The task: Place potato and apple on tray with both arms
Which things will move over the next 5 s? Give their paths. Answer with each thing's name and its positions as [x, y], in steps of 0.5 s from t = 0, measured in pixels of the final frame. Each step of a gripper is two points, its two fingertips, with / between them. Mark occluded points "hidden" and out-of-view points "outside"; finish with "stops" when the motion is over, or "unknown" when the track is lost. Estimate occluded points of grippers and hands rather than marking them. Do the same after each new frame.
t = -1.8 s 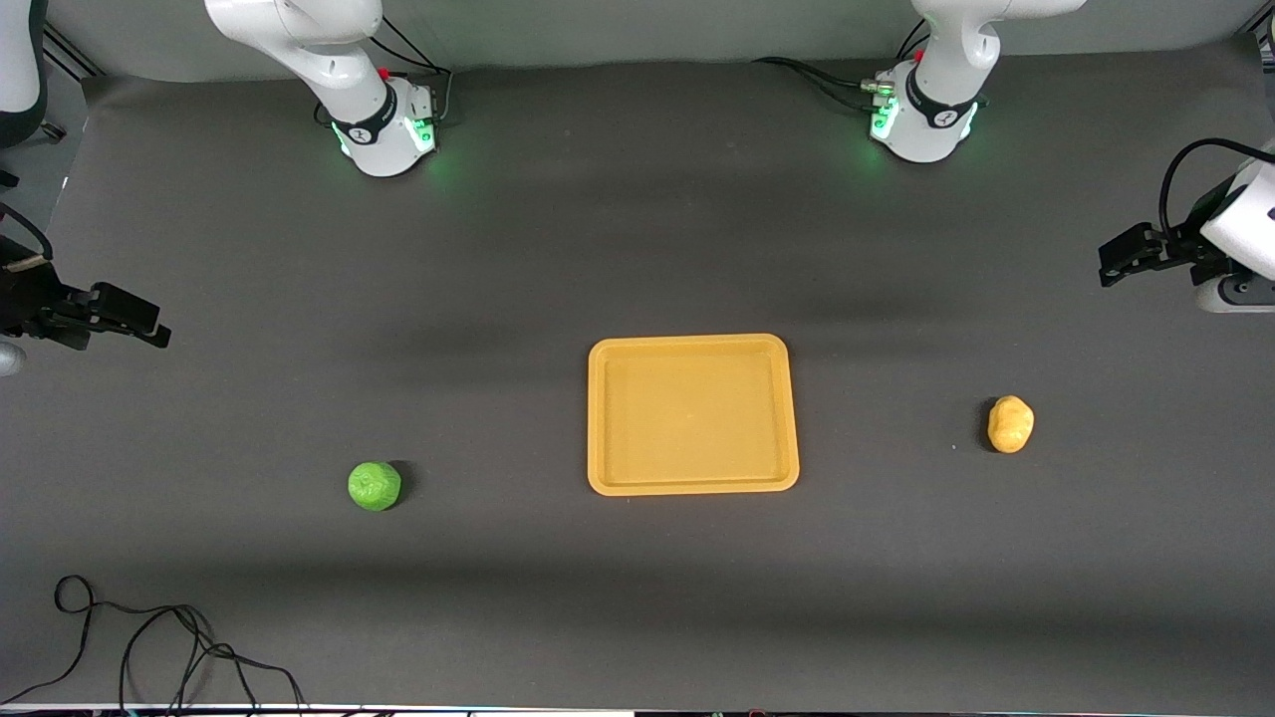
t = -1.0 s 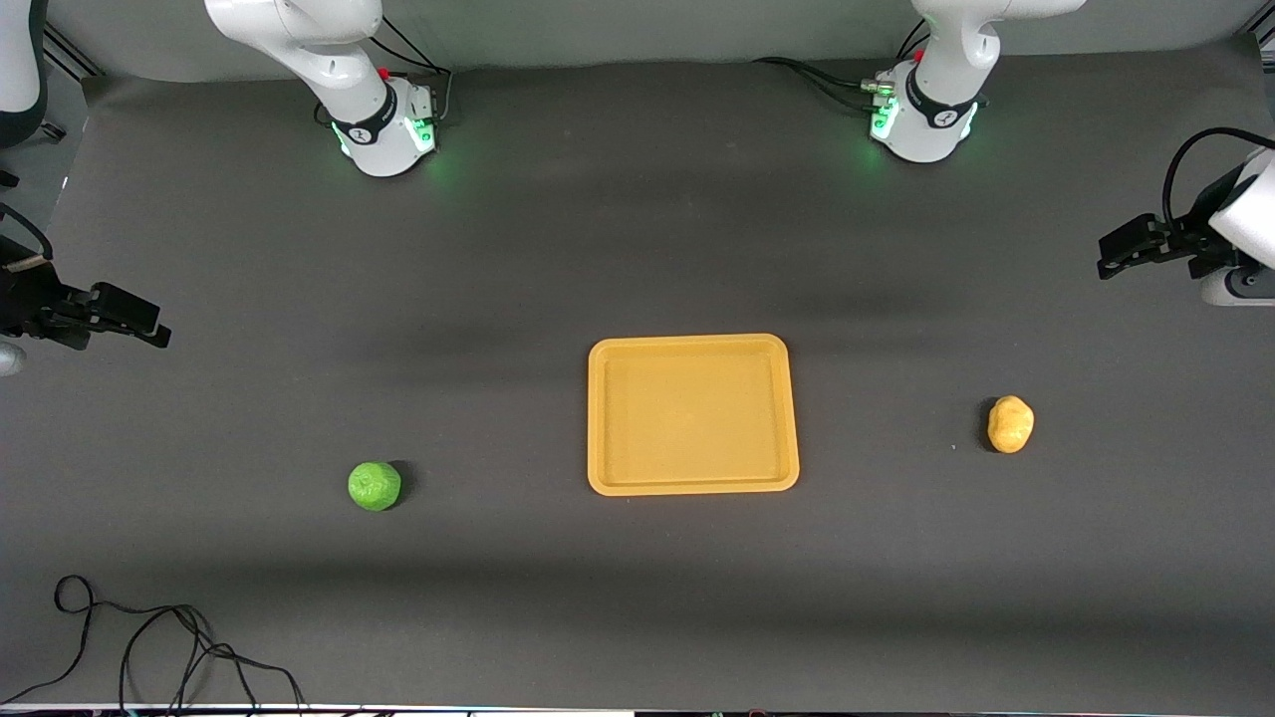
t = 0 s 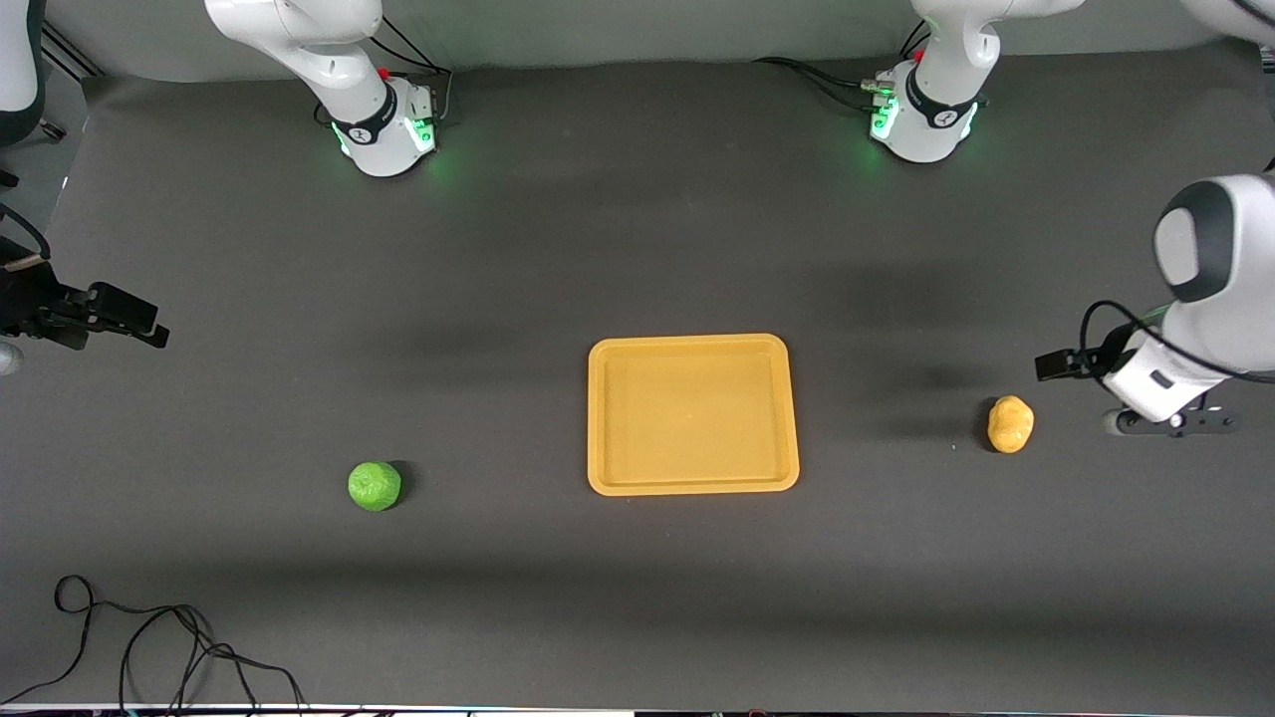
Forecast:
yellow potato: [1010, 422] [1010, 422] [1013, 423] [1017, 424] [1005, 423] [906, 418] hidden hidden hidden [763, 406] [763, 406]
robot's left gripper: [1044, 374]/[1110, 371] [1006, 391]/[1064, 394] [984, 412]/[1036, 417] [999, 423]/[1035, 427] [991, 409]/[1031, 409] [824, 398]/[861, 389] [746, 396]/[779, 385] [746, 405]/[783, 394] [751, 407]/[797, 392] [905, 369]/[976, 352] [1081, 312]/[1166, 299]
robot's right gripper: [89, 342]/[162, 340] [91, 342]/[165, 340] [120, 346]/[192, 342] [122, 347]/[195, 342] [136, 350]/[208, 344] [203, 386]/[275, 374] [251, 441]/[317, 431] [310, 479]/[366, 473] [336, 492]/[389, 488] [349, 489]/[399, 486] [342, 496]/[383, 493]

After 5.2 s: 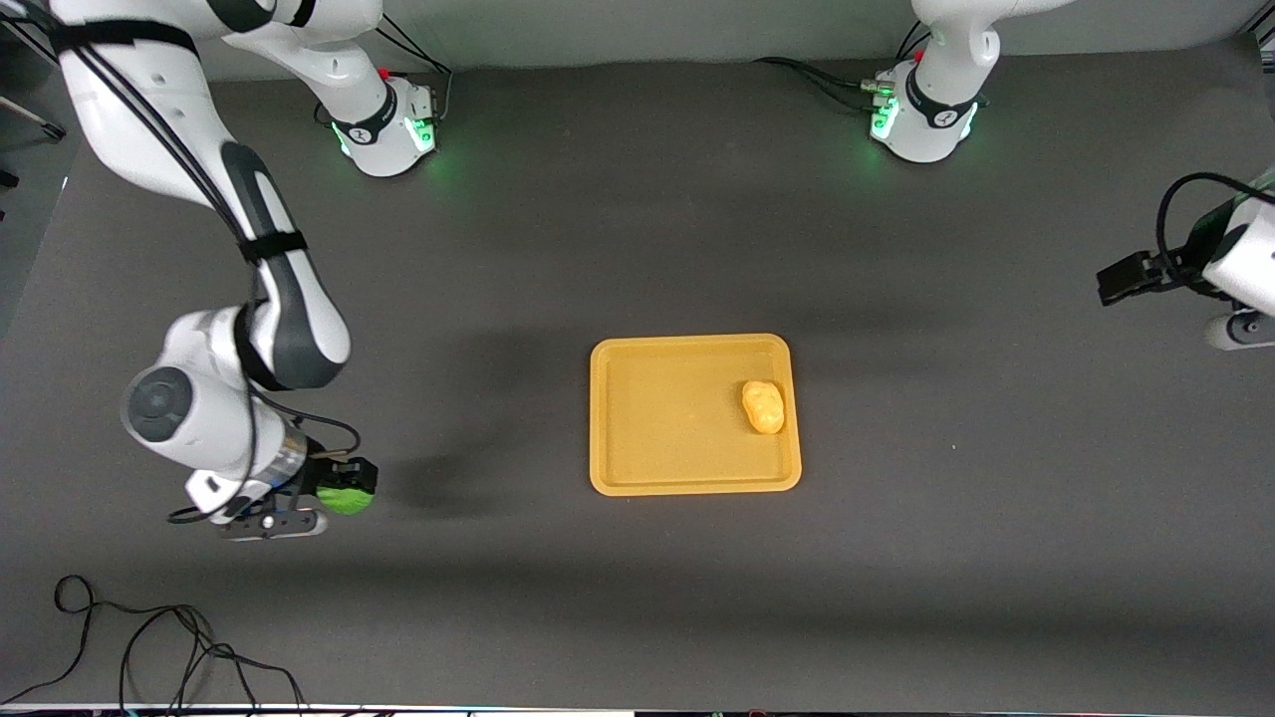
green apple: [347, 486] [376, 430] [597, 372] [669, 400] [681, 414] stops
robot's left gripper: [1108, 297]/[1195, 285] [1124, 285]/[1213, 277] [1163, 261]/[1256, 252] [1153, 255]/[1244, 249] [1150, 253]/[1243, 250] [1165, 253]/[1258, 247] stops
robot's right gripper: [322, 489]/[366, 486] [354, 430]/[407, 429] [576, 363]/[626, 371] [638, 400]/[681, 408] [654, 414]/[694, 421] [659, 412]/[702, 420] [636, 386]/[693, 399] [478, 371]/[551, 381] [284, 353]/[366, 351] [148, 336]/[226, 334] [96, 329]/[173, 328]

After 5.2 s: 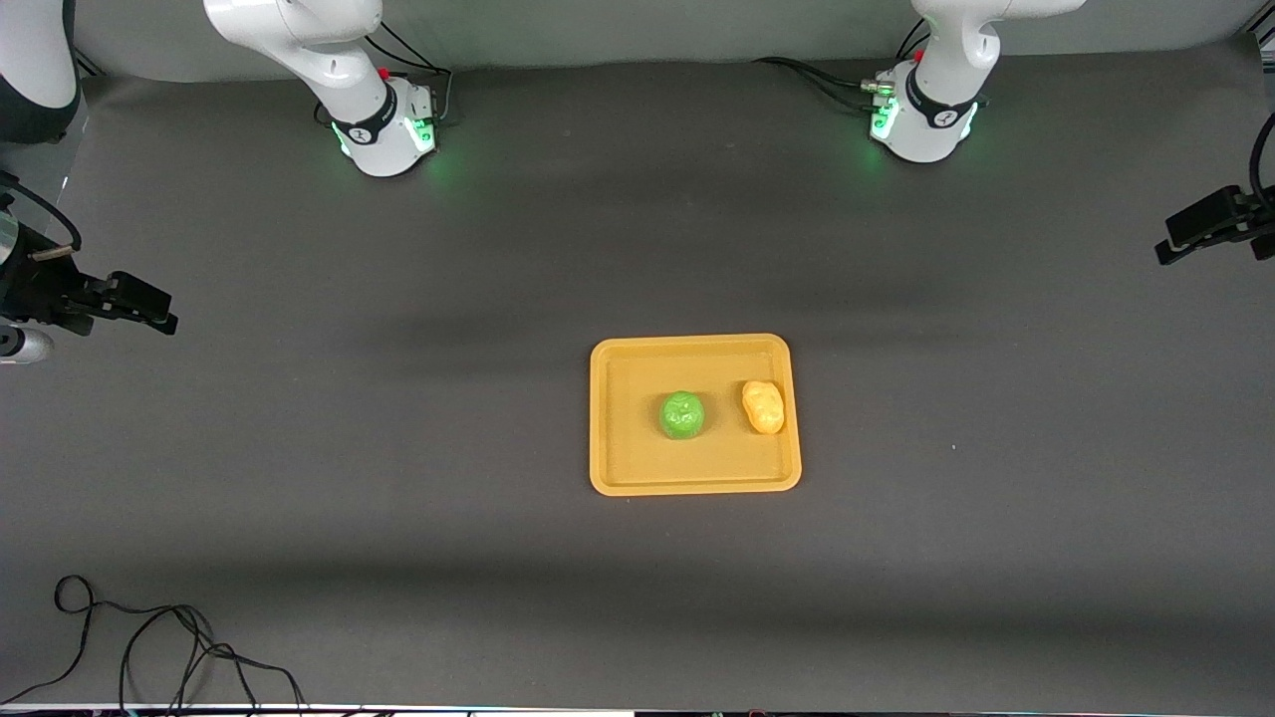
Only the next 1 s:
robot's left gripper: [1165, 256]/[1254, 251] [1105, 275]/[1191, 271] [1111, 278]/[1197, 273]

